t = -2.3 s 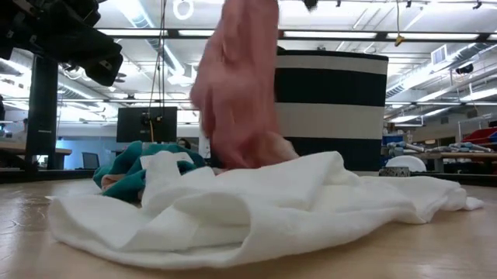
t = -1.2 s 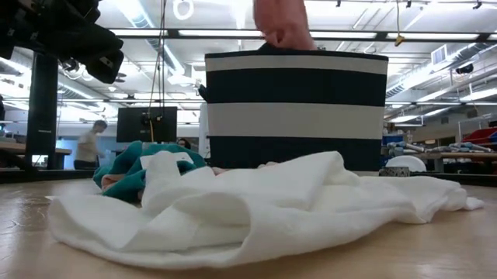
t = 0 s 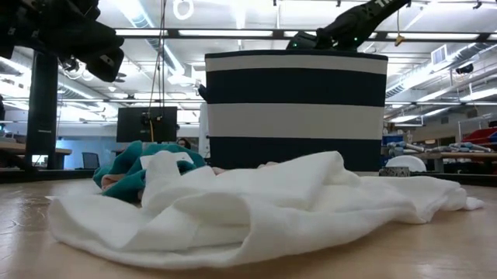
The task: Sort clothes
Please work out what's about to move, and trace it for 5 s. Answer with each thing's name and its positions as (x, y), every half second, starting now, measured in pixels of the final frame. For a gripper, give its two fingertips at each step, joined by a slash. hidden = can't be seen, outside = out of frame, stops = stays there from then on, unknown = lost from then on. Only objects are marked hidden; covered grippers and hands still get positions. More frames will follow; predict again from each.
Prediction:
light pink sock: (260, 175) (260, 175) (260, 175) (260, 175) (260, 175) (260, 175) (260, 177) (287, 127) (266, 24) hidden hidden
robot's left gripper: (122, 40)/(115, 34) (124, 39)/(117, 33) (125, 33)/(118, 27) (125, 34)/(118, 27) (127, 35)/(121, 29) (127, 35)/(121, 29) (127, 35)/(120, 28) (129, 24)/(122, 17) stops
robot's right gripper: (291, 140)/(292, 141) (287, 80)/(297, 90) outside/(310, 9) outside (261, 31)/(267, 47) (281, 150)/(292, 153) (281, 199)/(292, 199) (295, 111)/(296, 112) outside (286, 36)/(287, 36) (280, 130)/(281, 131)

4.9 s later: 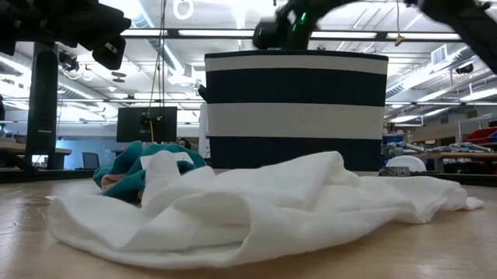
robot's left gripper: (129, 22)/(123, 16) (129, 26)/(122, 19) (129, 26)/(122, 20) (129, 28)/(123, 21) (130, 22)/(123, 15) (131, 22)/(125, 15) (130, 30)/(125, 22) (142, 15)/(138, 7) (142, 61)/(133, 38) (118, 115)/(110, 100) (126, 156)/(122, 150)
robot's right gripper: (282, 114)/(282, 114) (272, 145)/(275, 146) (274, 72)/(284, 78) outside/(302, 2) outside outside (295, 22)/(306, 39) (337, 37)/(345, 51) (346, 37)/(356, 51) (350, 38)/(360, 51) (396, 63)/(407, 75)

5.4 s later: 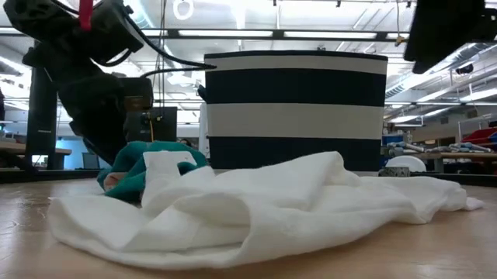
teal sock: (129, 165) (140, 157) (190, 60) (233, 10) hidden hidden hidden hidden hidden hidden hidden
robot's left gripper: (133, 175)/(133, 171) (142, 148)/(142, 148) (185, 44)/(185, 44) outside (251, 26)/(252, 24) (262, 48)/(269, 41) outside outside (200, 31)/(204, 17) (169, 132)/(173, 125) (175, 151)/(176, 150)
robot's right gripper: (409, 61)/(418, 73) (471, 94)/(471, 100) (471, 115)/(470, 118) (460, 140)/(460, 141) (435, 118)/(435, 119) (433, 113)/(432, 113) (426, 114)/(426, 114) (424, 112)/(423, 113) (400, 105)/(400, 106) stops

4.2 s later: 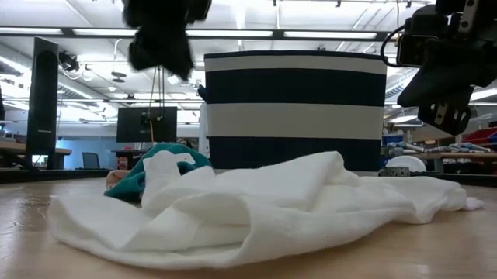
teal sock with white label: (160, 173) (160, 174) (161, 175) (161, 175) (161, 175) (163, 164) (169, 127) (175, 90) (189, 73) (183, 93) (200, 84)
light pink sock with white label: (154, 182) (154, 182) (155, 182) (155, 182) (155, 182) (157, 179) (161, 169) (166, 159) (171, 155) (163, 180) (163, 180)
robot's left gripper: (189, 80)/(193, 70) (172, 146)/(176, 140) (181, 141)/(182, 141) (185, 104)/(185, 103) (191, 123)/(194, 115) (171, 169)/(172, 163) (171, 136)/(171, 136) (186, 65)/(186, 64) (197, 59)/(198, 56) (196, 61)/(198, 56) (209, 50)/(209, 49)
robot's right gripper: (399, 104)/(399, 105) (399, 104)/(399, 105) (399, 104)/(399, 105) (399, 105)/(399, 105) (396, 98)/(396, 99) (395, 95)/(395, 95) (395, 96)/(395, 97) (396, 97)/(396, 98) (401, 96)/(400, 97) stops

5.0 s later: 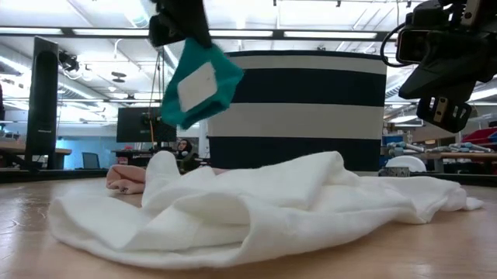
teal sock with white label: (200, 84) (252, 29) hidden hidden hidden hidden hidden hidden hidden hidden hidden
robot's left gripper: (209, 50)/(209, 49) outside (269, 19)/(269, 19) (269, 95)/(273, 92) (262, 99)/(268, 95) (246, 41)/(252, 34) outside outside (185, 79)/(188, 66) (155, 152)/(154, 147) (155, 179)/(147, 179)
robot's right gripper: (401, 96)/(401, 97) (400, 95)/(400, 95) (393, 94)/(393, 95) (368, 99)/(368, 100) (361, 102)/(362, 103) (362, 103)/(362, 103) (367, 101)/(367, 102) (371, 99)/(371, 100) stops

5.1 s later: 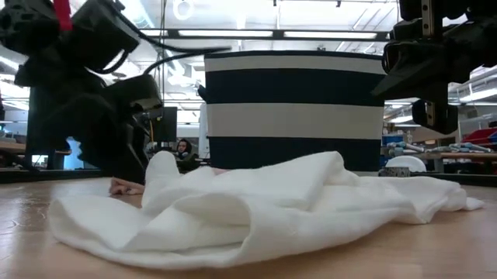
light pink sock with white label: (165, 181) (172, 178) (171, 146) (195, 79) (232, 70) (268, 62) (296, 67) hidden hidden hidden hidden
robot's left gripper: (156, 190)/(149, 193) (158, 189)/(158, 189) (145, 124)/(145, 124) (178, 29)/(178, 29) outside outside (280, 40)/(280, 40) (294, 104)/(294, 104) (297, 130)/(299, 128) (300, 118)/(304, 112) (286, 55)/(289, 47)
robot's right gripper: (372, 98)/(373, 99) (372, 98)/(372, 99) (372, 98)/(372, 99) (371, 95)/(371, 96) (369, 89)/(369, 91) (367, 87)/(367, 88) (361, 88)/(361, 90) stops

